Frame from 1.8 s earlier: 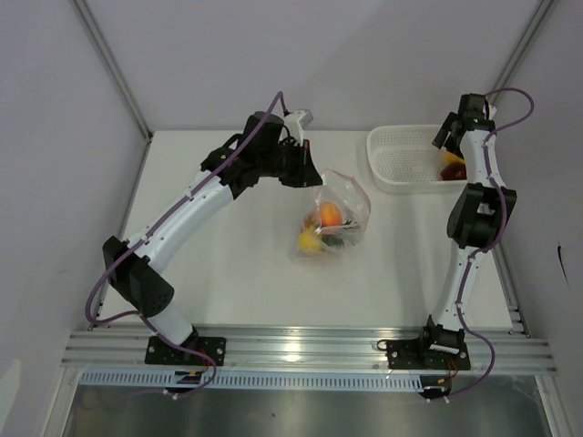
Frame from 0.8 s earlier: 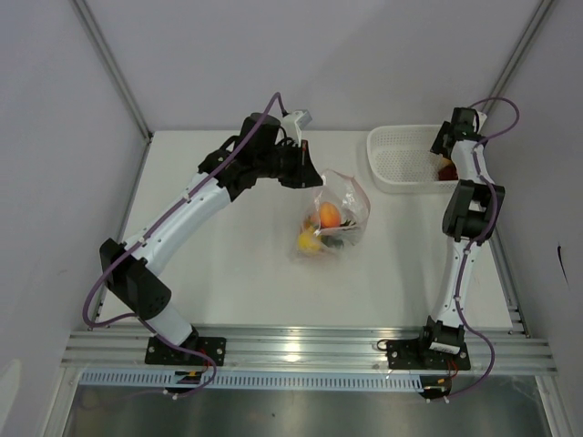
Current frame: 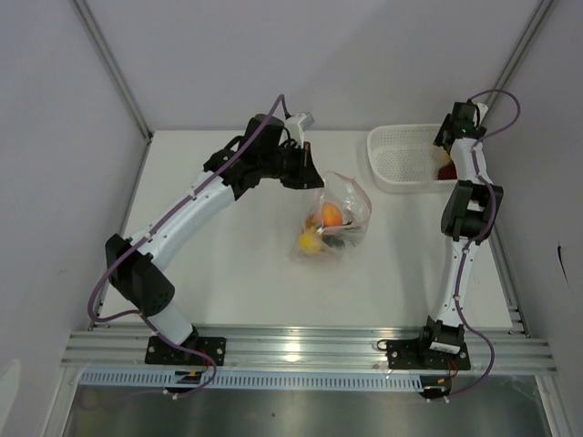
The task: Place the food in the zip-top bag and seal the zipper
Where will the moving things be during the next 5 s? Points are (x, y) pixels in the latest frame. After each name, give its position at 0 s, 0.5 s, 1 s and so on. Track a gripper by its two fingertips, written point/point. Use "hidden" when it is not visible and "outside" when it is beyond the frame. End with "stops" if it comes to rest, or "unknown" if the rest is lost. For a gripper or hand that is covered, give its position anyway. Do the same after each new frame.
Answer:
toy orange: (455, 152) (414, 84) (355, 177) (342, 205) (345, 225) (346, 230) stops
robot's right gripper: (445, 144)/(465, 152) (396, 77)/(425, 82) (345, 180)/(370, 178) (332, 206)/(358, 202) (345, 184)/(378, 183) (437, 132)/(466, 150) (456, 134)/(481, 151) (449, 148)/(474, 162) (443, 162)/(469, 175) (436, 169)/(461, 180) (436, 163)/(459, 174)

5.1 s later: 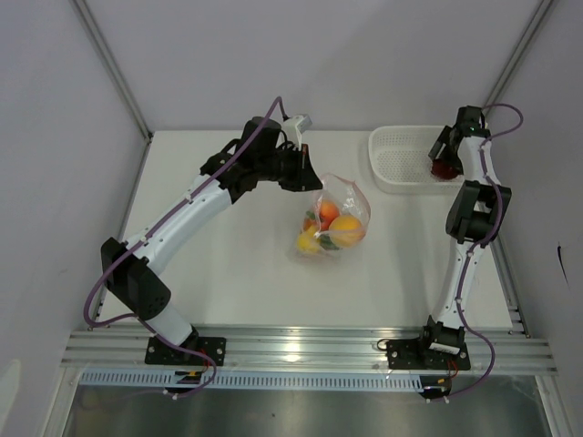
clear zip-top bag: (333, 217) (333, 217) (333, 217) (333, 218) (334, 218) (334, 218) (334, 218) (325, 210) (313, 234) (326, 208) (326, 241)
toy orange: (345, 230) (345, 231) (345, 232) (345, 232) (348, 234) (348, 234) (347, 234) (339, 226) (325, 251) (333, 230) (326, 261)
dark red apple: (445, 168) (425, 140) (366, 179) (345, 203) (335, 215) (332, 215) (331, 215) (308, 221) (294, 246) (307, 231) (308, 259)
peach with green leaf: (327, 213) (327, 213) (327, 214) (326, 215) hidden hidden hidden (315, 206) (309, 224) (325, 196) (317, 233)
small yellow fruit: (309, 242) (309, 242) (308, 243) (308, 243) (308, 243) (308, 243) (308, 243) (307, 246) (289, 266) hidden (322, 285)
robot's left gripper: (321, 186)/(321, 186) (321, 187)/(321, 187) (321, 188)/(321, 188) (321, 187)/(321, 187) (321, 187)/(321, 187) (321, 187)/(321, 187) (320, 186)/(320, 186) (311, 183)/(311, 183) (313, 199)/(313, 199) (305, 177)/(305, 177) (313, 207)/(313, 207)
robot's right gripper: (436, 161)/(459, 173) (409, 120)/(436, 132) (346, 163)/(380, 162) (329, 199)/(361, 194) (324, 202)/(357, 196) (357, 188)/(389, 187) (349, 201)/(358, 200) (342, 191)/(342, 191) (334, 223)/(334, 223) (344, 190)/(344, 190) (343, 229)/(343, 229)

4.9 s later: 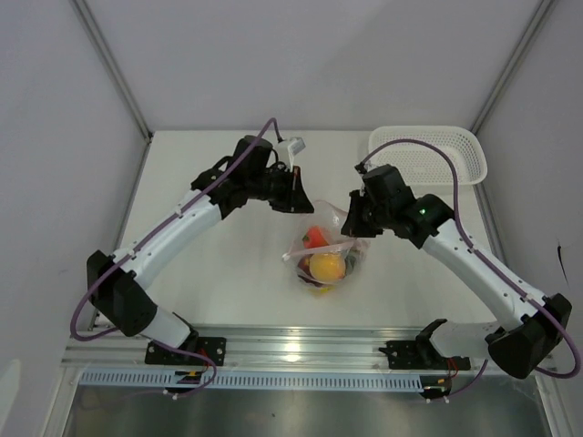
clear zip-top bag: (326, 247) (322, 212) (334, 234) (342, 231) (342, 229) (342, 229) (342, 229) (341, 230) (336, 233) (335, 243) (337, 259)
toy orange: (327, 266) (318, 234) (331, 257) (340, 251) (339, 249) (339, 249) (339, 248) (337, 247) (332, 249) (330, 257) (329, 267)
dark red apple: (309, 265) (302, 231) hidden hidden hidden hidden hidden hidden hidden hidden hidden
peach with green leaf: (316, 239) (319, 201) (338, 226) (341, 221) (341, 220) (341, 220) (341, 219) (340, 219) (336, 223) (336, 232) (343, 249)
small yellow fruit: (322, 285) hidden hidden (330, 278) (329, 277) (329, 276) (329, 276) (326, 276) (315, 280) (305, 285) (295, 292)
robot's left gripper: (313, 209)/(313, 209) (311, 181)/(312, 182) (268, 189)/(293, 203) (267, 216)/(286, 238) (298, 230)/(317, 258) (301, 224)/(323, 247) (308, 229)/(325, 248) (316, 234)/(325, 244) (318, 237)/(318, 237) (318, 246)/(318, 246) (319, 251)/(319, 251)
robot's right gripper: (342, 230)/(342, 230) (348, 198)/(348, 198) (347, 207)/(347, 207) (360, 200)/(360, 200) (357, 196)/(357, 196) (356, 196)/(356, 196) (358, 195)/(358, 195) (357, 195)/(357, 195) (357, 195)/(357, 195) (349, 199)/(372, 209) (324, 209)/(349, 192)

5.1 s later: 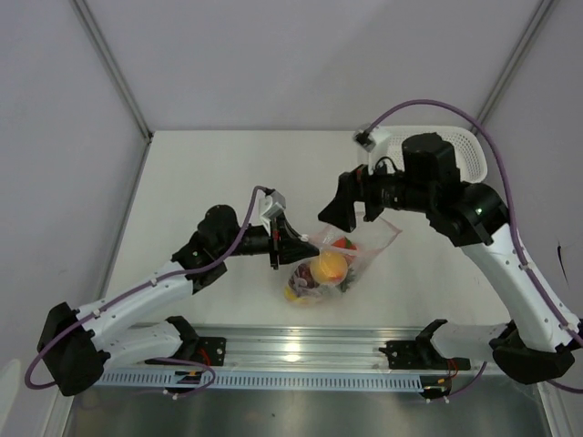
clear zip-top bag: (337, 260) (337, 274) (337, 275) (337, 274) (335, 276) stops
toy orange: (329, 268) (323, 285) (321, 285) (319, 284) (318, 284) (320, 285) (318, 283) (316, 281) (316, 279) stops
peach with green leaf: (343, 250) (344, 269) (344, 270) (344, 269) (342, 269) (347, 275) (344, 272) (343, 268) (341, 272) stops
small yellow fruit: (294, 292) (290, 299) (290, 299) (290, 300) (289, 300) (290, 297) (289, 300) stops
robot's left gripper: (319, 251)/(319, 251) (316, 265)/(316, 265) (315, 265)/(315, 265) (313, 263)/(313, 263) (311, 261)/(311, 261) (307, 257)/(307, 257) (301, 251)/(300, 266) (306, 249)/(305, 265) (318, 262)/(317, 263) (318, 259)/(318, 259) (315, 250)/(315, 250)
robot's right gripper: (320, 214)/(343, 195) (304, 233)/(311, 221) (292, 255)/(297, 242) (295, 250)/(299, 243) (302, 245)/(302, 244) (312, 246)/(312, 246) (302, 246)/(302, 246) (299, 246)/(299, 245) (297, 243)/(297, 242) (301, 242)/(301, 242) (309, 244)/(310, 244)

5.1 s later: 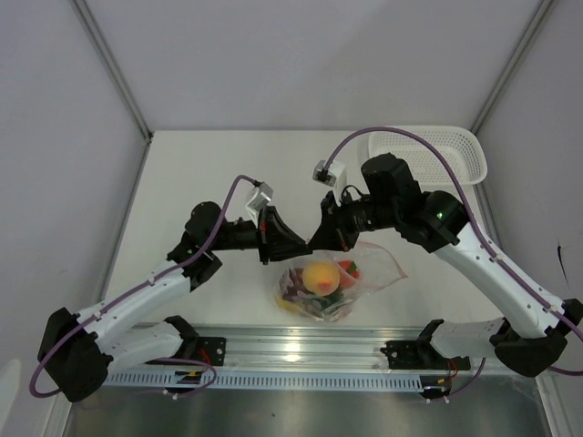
clear zip-top bag: (336, 280) (336, 279) (336, 264) (339, 247) (340, 244) (342, 242) (345, 240) (337, 239) (339, 239) (346, 239) (343, 240)
toy orange: (321, 278) (318, 277) (322, 256) (334, 231) (336, 227) (337, 226) (335, 223) (334, 219) (340, 217) (350, 213) (347, 218)
peach with green leaf: (345, 274) (345, 274) (345, 267) (347, 264) (348, 264) (349, 263) (350, 261) (345, 261) (346, 258) (357, 251) (356, 253)
robot's left gripper: (313, 248)/(313, 249) (304, 241)/(305, 268) (294, 231)/(305, 259) (313, 249)/(328, 283) (320, 247)/(345, 281) (331, 257)/(356, 290) (329, 245)/(357, 274) (330, 251)/(332, 253) (311, 267)/(311, 267) (293, 266)/(302, 282) (328, 266)/(348, 302)
robot's right gripper: (310, 244)/(310, 244) (306, 237)/(306, 237) (324, 201)/(324, 201) (350, 184)/(351, 184) (355, 184)/(355, 184) (354, 183)/(354, 183) (353, 183)/(354, 183) (352, 182)/(353, 182) (362, 174)/(362, 175) (362, 173)/(362, 173) (355, 178)/(356, 178)

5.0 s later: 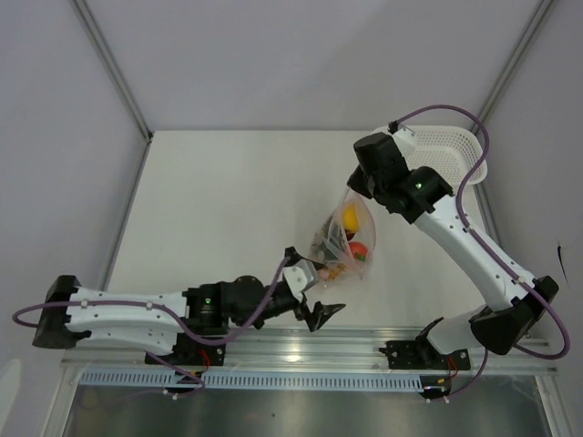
clear zip-top bag: (343, 240) (343, 239) (343, 232) (338, 232) (330, 247) (329, 257) (323, 252) (315, 247) stops
toy orange: (347, 218) (346, 219) (345, 216) (343, 218) (343, 240) (344, 256) (339, 254) (334, 252) (331, 256) stops
dark red apple: (346, 232) (345, 233) (345, 232) (342, 236) (337, 255) (334, 267) (328, 264) (321, 262) (318, 264) stops
peach with green leaf: (356, 253) (354, 255) (352, 253) (344, 258) (324, 273) (316, 279) (307, 273) (300, 268) (295, 267) stops
robot's left gripper: (325, 266)/(345, 301) (347, 256)/(370, 291) (343, 234)/(374, 261) (346, 243)/(346, 243) (312, 255)/(312, 255) (297, 263)/(297, 263) (286, 243)/(286, 243) (280, 234)/(280, 234) (280, 231)/(280, 231) stops
robot's right gripper: (354, 178)/(355, 178) (358, 179)/(358, 179) (357, 178)/(358, 179) (358, 177)/(358, 177) (343, 173)/(374, 179) (352, 181)/(374, 172) (356, 215)/(373, 201) (354, 216)/(370, 207) (353, 225)/(365, 212) (355, 240)/(367, 225) (354, 242)/(365, 230)

